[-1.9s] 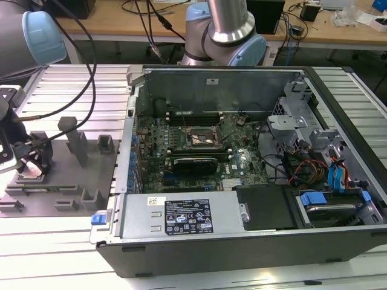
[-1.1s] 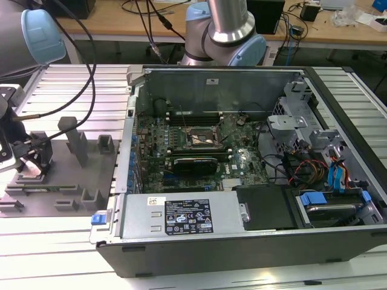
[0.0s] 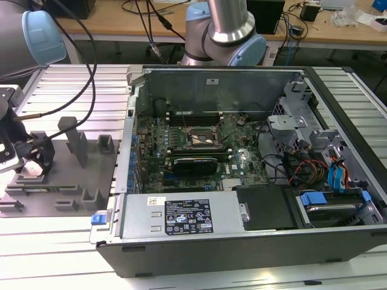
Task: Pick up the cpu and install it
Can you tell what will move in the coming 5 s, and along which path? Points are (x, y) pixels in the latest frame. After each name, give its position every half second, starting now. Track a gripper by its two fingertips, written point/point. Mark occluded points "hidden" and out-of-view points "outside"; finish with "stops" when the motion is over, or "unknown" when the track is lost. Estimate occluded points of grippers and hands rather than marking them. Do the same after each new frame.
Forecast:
square silver CPU chip: (32, 170) (32, 170) (31, 168) (27, 164) (23, 159) (20, 155) (17, 151) (13, 147) (11, 144) (9, 140) (6, 136)
gripper: (48, 170)/(22, 171) (46, 171)/(26, 171) (45, 170)/(25, 170) (42, 165)/(21, 165) (38, 160)/(17, 161) (36, 156)/(13, 156) (33, 152)/(10, 152) (31, 149)/(8, 149) (29, 146)/(6, 146) (26, 142)/(3, 142) (24, 138)/outside

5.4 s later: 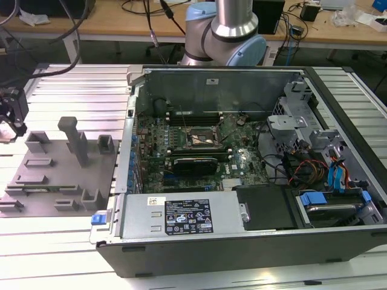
gripper: (22, 134)/outside (19, 130)/outside (12, 119)/outside (4, 108)/outside outside outside outside outside outside (4, 87)/outside (12, 87)/outside

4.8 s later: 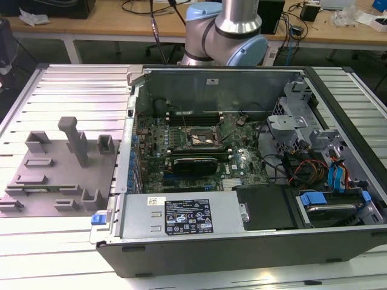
square silver CPU chip: hidden hidden hidden hidden (23, 85) (33, 84) (42, 84) (51, 84) (60, 84) (69, 84) (79, 84)
gripper: (9, 87)/outside (16, 87)/outside (27, 87)/outside (35, 87)/(6, 87) (43, 87)/(14, 87) (54, 87)/(25, 87) (61, 87)/(33, 87) (69, 87)/(41, 87) (78, 87)/(50, 87) (86, 87)/(58, 87) (96, 87)/(68, 87)

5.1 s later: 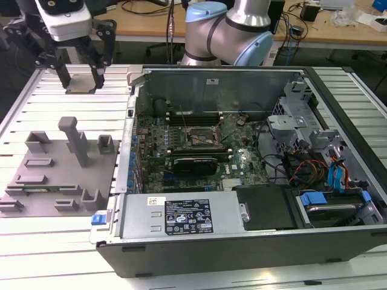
square silver CPU chip: (82, 84) (91, 84) (102, 84) (114, 84) (125, 83) (138, 83) (154, 83) (169, 83) (183, 84) (196, 84) (201, 84)
gripper: (97, 87)/(69, 87) (108, 87)/(80, 87) (118, 87)/(90, 87) (128, 87)/(100, 87) (139, 87)/(112, 87) (154, 87)/(127, 87) (166, 87)/(139, 87) (180, 87)/(154, 87) (196, 87)/(169, 87) (208, 87)/(182, 87) (215, 87)/(189, 87)

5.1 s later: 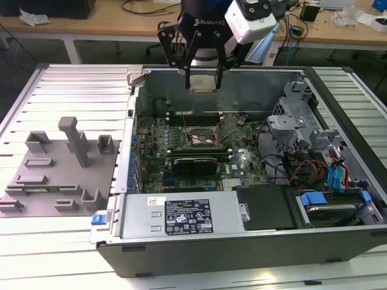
square silver CPU chip: (203, 84) (202, 87) (202, 91) (201, 97) (201, 102) (200, 108) (200, 110) (201, 112) (203, 114) stops
gripper: (215, 87)/(189, 87) (214, 89)/(189, 89) (214, 94)/(188, 94) (213, 99)/(188, 99) (212, 106)/(188, 106) (211, 110)/(188, 110) (211, 113)/(188, 113) (212, 115)/(189, 115) (213, 118)/(191, 118) stops

